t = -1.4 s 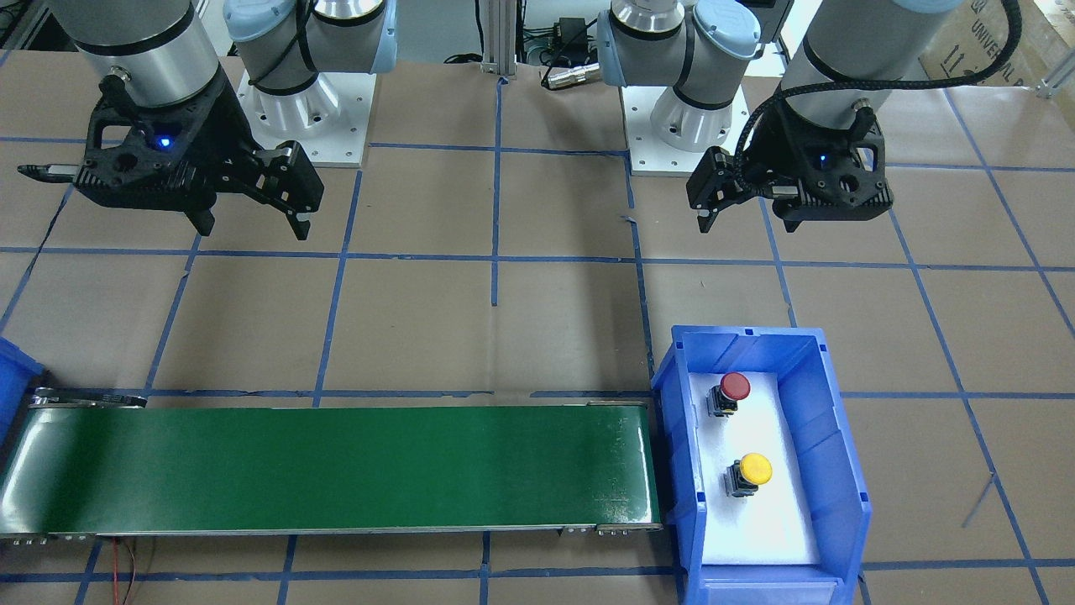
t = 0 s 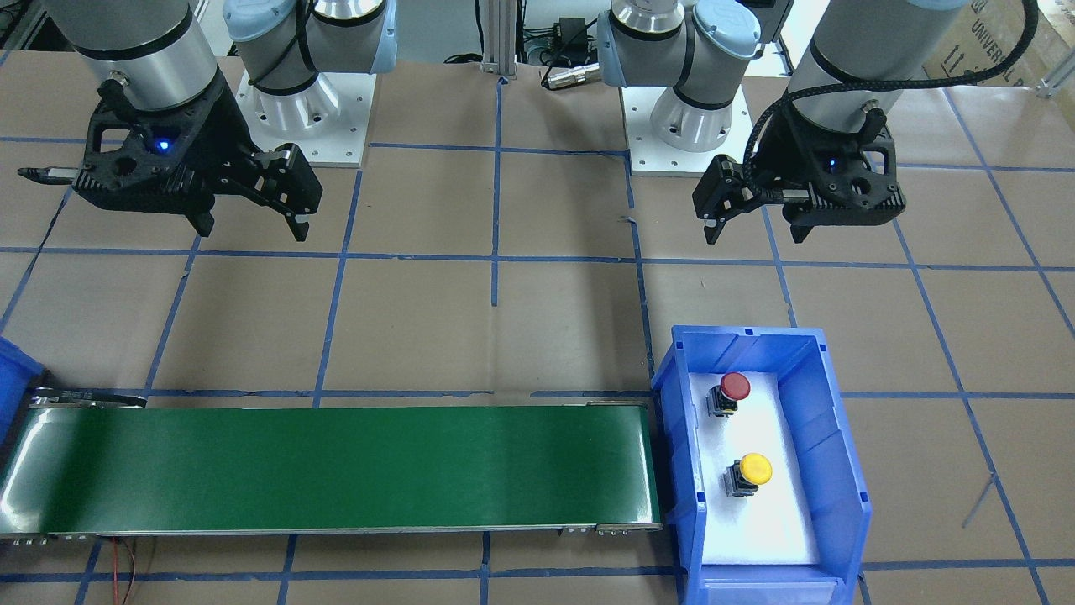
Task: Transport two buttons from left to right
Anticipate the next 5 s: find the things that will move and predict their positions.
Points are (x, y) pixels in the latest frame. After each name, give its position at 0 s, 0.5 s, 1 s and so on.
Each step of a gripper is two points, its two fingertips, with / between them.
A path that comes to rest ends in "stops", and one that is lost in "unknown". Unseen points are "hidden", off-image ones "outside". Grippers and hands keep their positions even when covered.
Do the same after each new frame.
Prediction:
red push button: (729, 393) (729, 393) (729, 393) (729, 393) (729, 393) (729, 393) (729, 393) (729, 393) (739, 398) (751, 403) (763, 408)
robot's left gripper: (790, 237)/(711, 238) (792, 238)/(713, 239) (799, 240)/(720, 240) (821, 311)/(747, 309) (796, 366)/(727, 358) (785, 393)/(719, 386) (782, 393)/(718, 387) (772, 392)/(711, 387) (763, 389)/(707, 385) (751, 395)/(727, 393) (779, 400)/(753, 398)

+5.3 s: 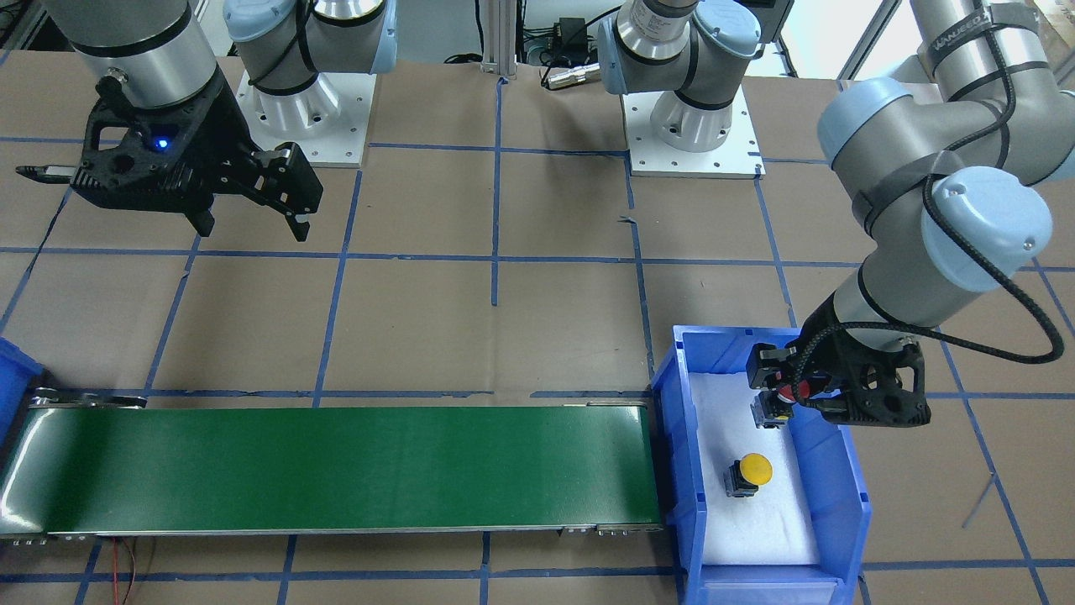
red push button: (779, 402) (719, 409) (658, 417) (620, 428) (600, 435) (584, 438) (568, 442) (558, 444) (547, 445) (537, 445) (525, 446)
robot's left gripper: (791, 393)/(764, 392) (740, 391)/(712, 393) (674, 410)/(645, 408) (632, 427)/(603, 422) (621, 441)/(593, 437) (615, 449)/(588, 446) (605, 431)/(555, 424) (631, 426)/(559, 415) (727, 419)/(652, 417) (791, 423)/(719, 421) (803, 439)/(735, 436)
robot's right gripper: (301, 232)/(214, 228) (302, 232)/(215, 228) (301, 232)/(215, 228) (300, 238)/(214, 234) (283, 243)/(194, 236) stops

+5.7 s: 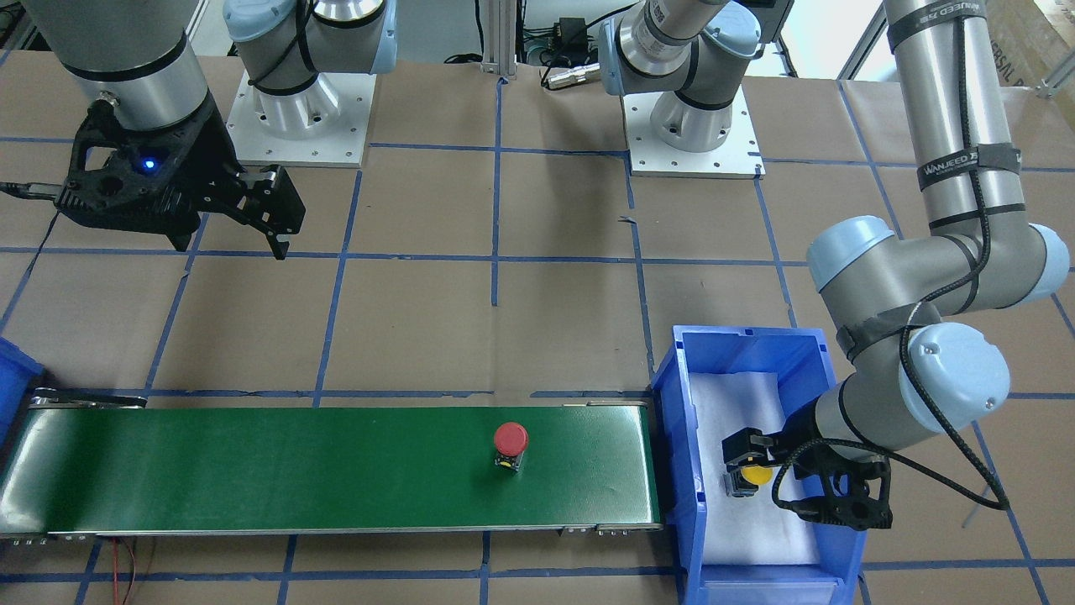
red push button: (509, 447) (499, 447) (488, 447) (475, 447) (465, 447) (455, 447) (444, 447) (431, 447) (420, 447) (410, 447) (402, 447)
yellow push button: (749, 474) (754, 476) (749, 462) (727, 419) (684, 408) (618, 438) (595, 446) (584, 449) (572, 450) (561, 450) (554, 450)
robot's left gripper: (793, 470)/(731, 464) (781, 473)/(729, 469) (775, 471)/(750, 470) (775, 420)/(747, 419) (673, 401)/(645, 402) (612, 441)/(585, 441) (608, 448)/(582, 448) (622, 444)/(570, 444) (648, 423)/(575, 422) (753, 322)/(676, 324) (779, 233)/(701, 234)

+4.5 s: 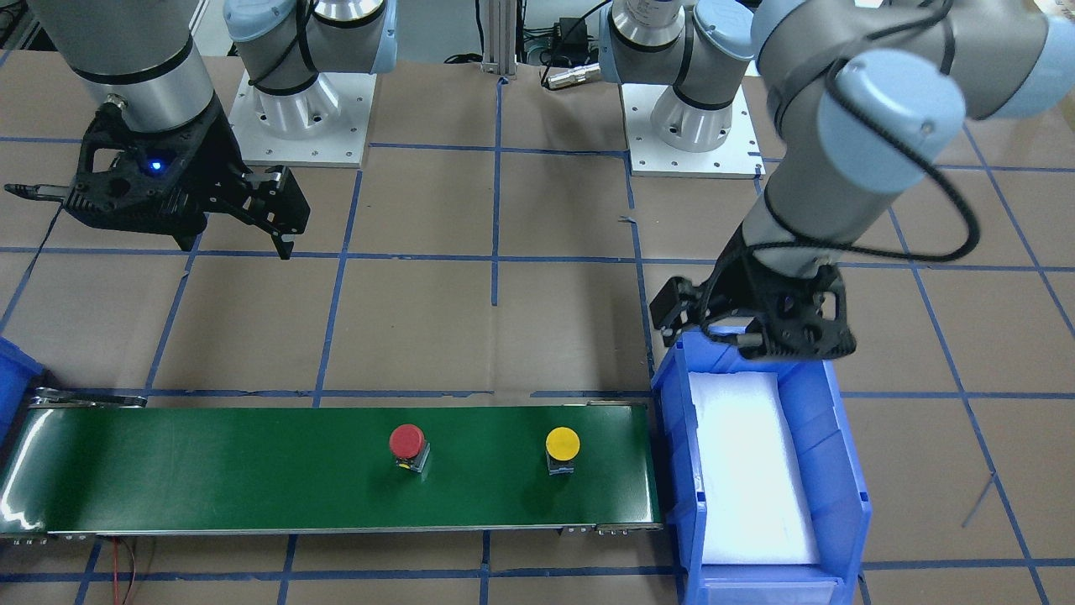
red push button: (410, 447) (402, 447) (385, 448) (372, 449) (361, 449) (349, 449) (338, 449) (325, 449) (312, 449) (301, 449) (288, 449)
yellow push button: (561, 450) (553, 450) (537, 450) (525, 450) (514, 451) (502, 451) (491, 452) (478, 452) (467, 452) (455, 452) (443, 452)
robot's left gripper: (756, 318)/(678, 319) (779, 234)/(701, 235) (783, 242)/(703, 240) (796, 243)/(716, 241) stops
robot's right gripper: (285, 251)/(197, 244) (286, 251)/(198, 244) (286, 251)/(198, 244) (285, 254)/(196, 247) (282, 254)/(194, 247) (282, 254)/(194, 247) (283, 254)/(195, 247) (279, 255)/(191, 248) (265, 267)/(172, 268) (216, 283)/(120, 283) (143, 282)/(41, 294)

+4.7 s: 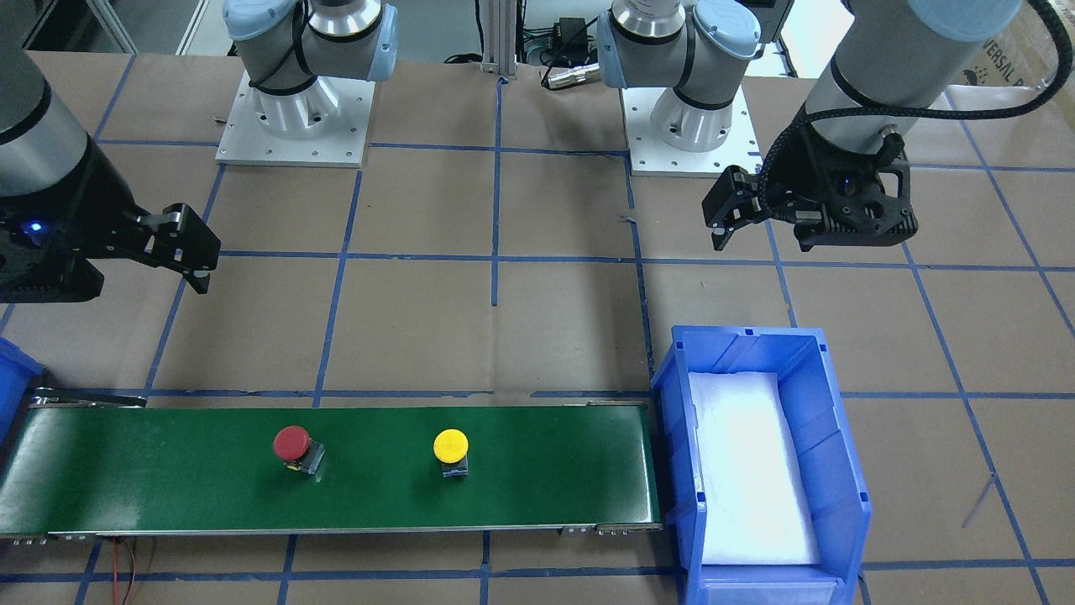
red push button: (297, 449) (284, 449) (272, 449) (264, 449) (252, 449) (238, 449) (224, 449) (212, 449) (200, 449) (188, 449) (176, 449)
yellow push button: (452, 452) (440, 452) (429, 452) (420, 452) (408, 452) (394, 453) (380, 454) (368, 454) (357, 454) (345, 454) (333, 454)
robot's right gripper: (200, 283)/(102, 286) (127, 282)/(24, 301) (82, 288)/outside (79, 315)/outside (74, 371)/outside (108, 397)/(45, 474) (135, 408)/(85, 482) (136, 406)/(97, 478) (162, 392)/(129, 460) (164, 393)/(129, 461) (154, 407)/(116, 476)

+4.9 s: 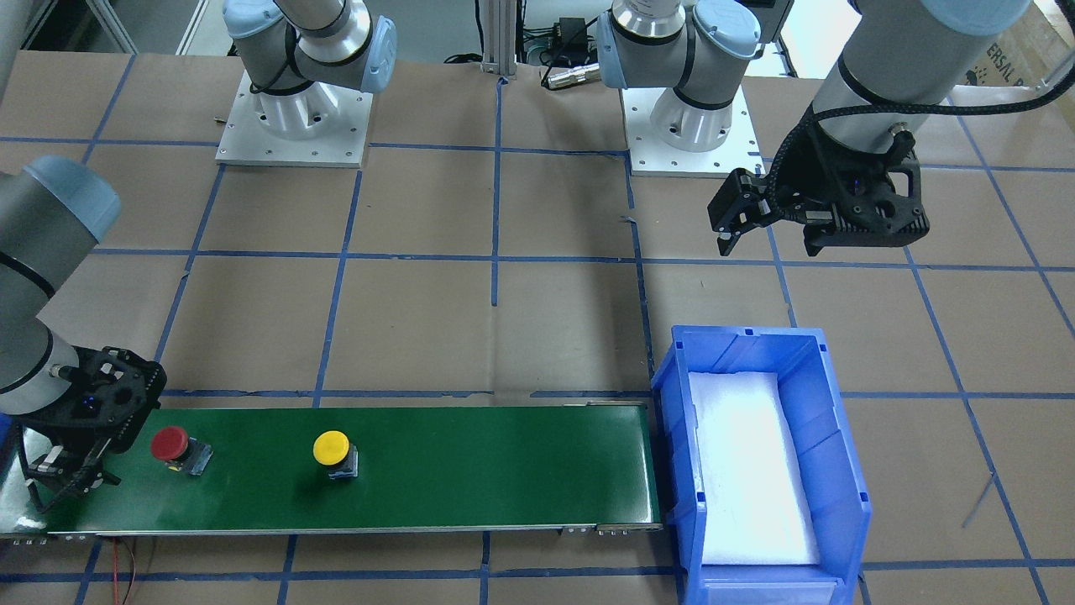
red push button: (178, 449) (168, 449) (157, 449) (147, 449) (137, 450) (131, 450) hidden hidden hidden hidden hidden
yellow push button: (334, 454) (324, 454) (313, 454) (302, 454) (291, 455) (279, 455) (266, 455) (252, 455) (240, 455) (228, 454) (218, 454)
robot's right gripper: (154, 406)/(116, 475) (156, 407)/(117, 476) (157, 407)/(118, 476) (157, 407)/(119, 476) (160, 411)/(124, 475) (134, 426)/(117, 455) (93, 433)/(76, 459) outside outside outside outside

